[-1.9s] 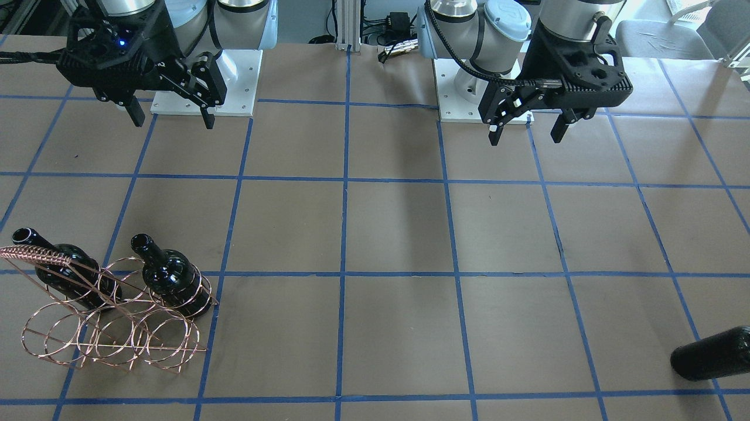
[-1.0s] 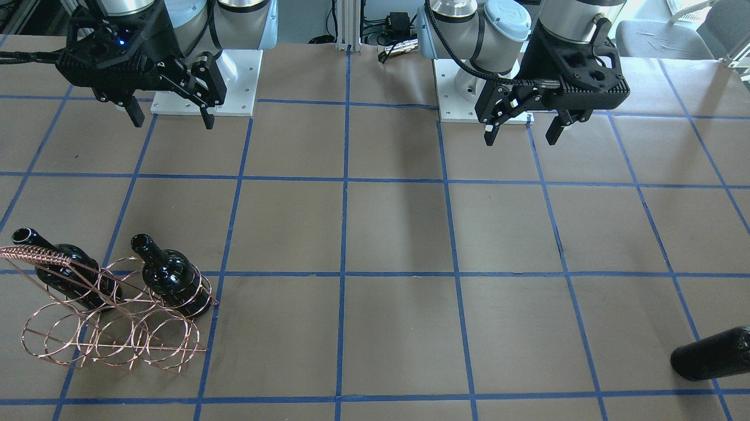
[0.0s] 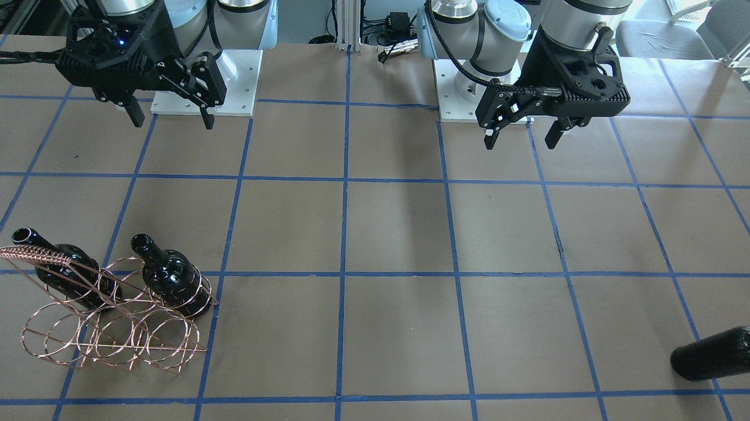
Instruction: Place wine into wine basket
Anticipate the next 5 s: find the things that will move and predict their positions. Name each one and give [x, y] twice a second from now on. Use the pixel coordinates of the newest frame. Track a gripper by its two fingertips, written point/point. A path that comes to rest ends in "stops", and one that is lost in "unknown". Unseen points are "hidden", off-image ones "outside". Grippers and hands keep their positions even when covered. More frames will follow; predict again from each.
dark wine bottle: [720, 352] [720, 352] [720, 352] [720, 352] [720, 352] [720, 352] [720, 352] [720, 352] [720, 352] [720, 352] [664, 326]
robot's left gripper: [545, 146]/[490, 146] [553, 149]/[498, 150] [647, 178]/[590, 181] outside/[709, 229] outside outside outside outside outside outside outside

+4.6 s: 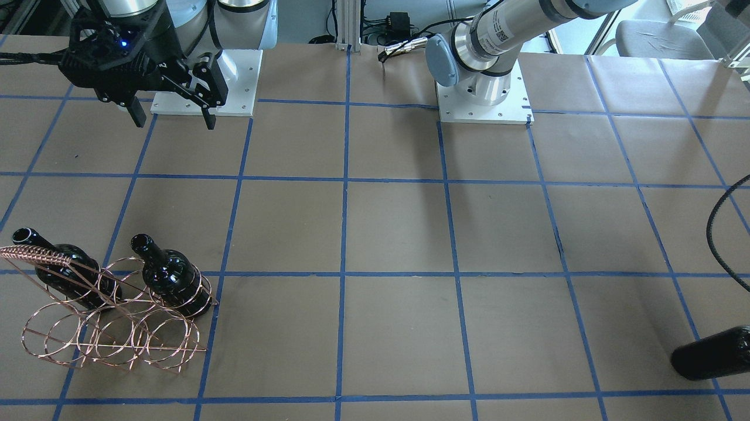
dark wine bottle: [720, 352] [656, 322] [592, 292] [530, 263] [479, 239] [453, 227] [449, 227] stops
robot's left gripper: outside outside [692, 293]/[672, 294] [564, 229]/[546, 231] [492, 199]/[474, 201] [479, 203]/[462, 206] [472, 204]/[455, 206] [471, 205]/[453, 208] [492, 196]/[443, 202] [561, 177]/[504, 184] [645, 185]/[588, 193]
robot's right gripper: [209, 129]/[144, 126] [209, 129]/[143, 127] [209, 129]/[143, 127] [209, 129]/[143, 127] [209, 129]/[143, 127] [208, 129]/[143, 127] [208, 128]/[143, 126] [209, 129]/[143, 126] [210, 129]/[144, 126] [242, 134]/[180, 128] [370, 156]/[312, 149]

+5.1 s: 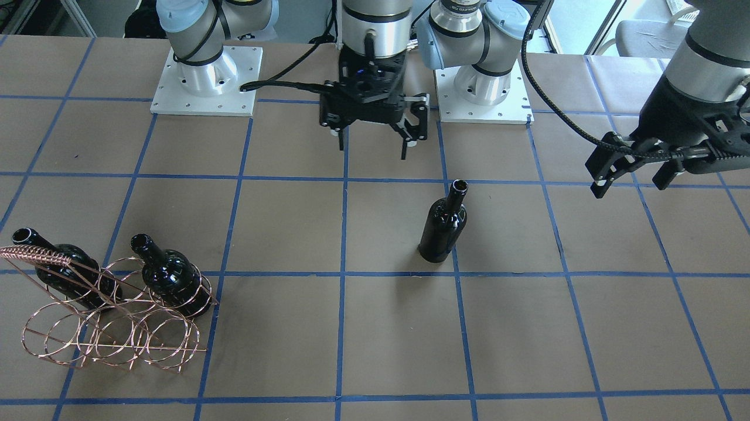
dark wine bottle: [443, 226] [443, 226] [443, 226] [443, 226] [443, 226] [443, 226] [443, 226] [445, 226] [448, 226] [383, 208] [316, 189]
robot's left gripper: [652, 186]/[595, 194] [657, 186]/[601, 194] [654, 189]/[598, 196] [656, 182]/[600, 190] [663, 177]/[609, 185] [661, 181]/[608, 189] [663, 181]/[609, 190] [663, 181]/[609, 190] [664, 182]/[610, 191] [665, 180]/[611, 189] [660, 178]/[605, 187]
robot's right gripper: [397, 158]/[341, 150] [463, 172]/[412, 162] [475, 183]/[425, 174] [476, 196]/[429, 187] [469, 205]/[426, 197] [466, 207]/[427, 200] [467, 206]/[433, 200] [465, 204]/[439, 200] [464, 202]/[446, 200] [453, 198]/[434, 195] [359, 170]/[338, 167]

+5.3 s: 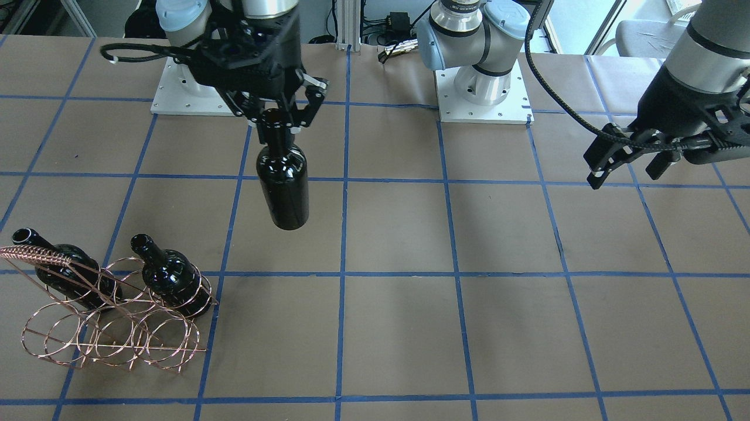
dark wine bottle: [282, 180] [222, 163] [162, 145] [119, 159] [92, 203] [66, 247] [79, 249] [90, 252] [91, 254] [91, 257] [95, 262]
robot's left gripper: [646, 176]/[592, 185] [566, 163]/[510, 168] [543, 153]/[488, 155] [543, 151]/[487, 153] [541, 148]/[485, 150] [537, 142]/[482, 143] [534, 134]/[479, 134] [533, 131]/[478, 130] stops
robot's right gripper: [288, 145]/[265, 142] [215, 105]/[191, 102] [158, 92]/[132, 90] [70, 106]/[43, 104] [32, 168]/[4, 168] [30, 215]/[2, 216] [45, 224]/[19, 224] [55, 226]/[30, 227] [54, 231]/[29, 232] [55, 232]/[29, 233] [61, 235]/[36, 237]

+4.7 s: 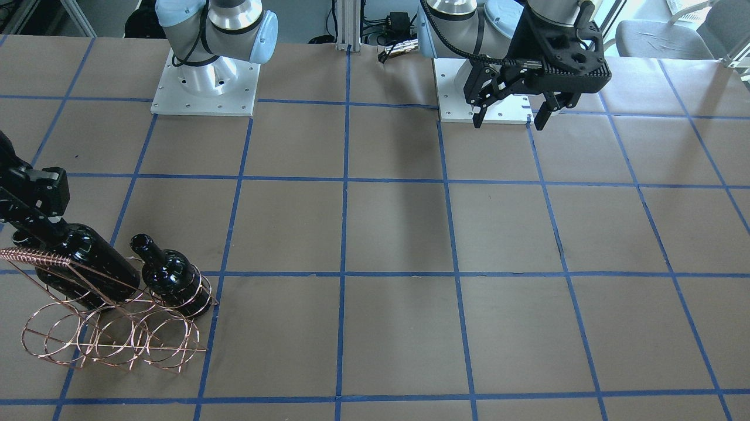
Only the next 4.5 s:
dark wine bottle: [91, 258] [98, 264] [104, 269] [108, 273] [112, 275] stops
robot's right gripper: [55, 233]/[30, 235] [65, 241]/[40, 243] [73, 251]/[49, 253] [84, 257]/[62, 258] [92, 260]/[70, 261] [95, 257]/[40, 260] [99, 202]/[30, 201] [207, 155]/[141, 147] [218, 148]/[151, 144] [212, 140]/[145, 138]

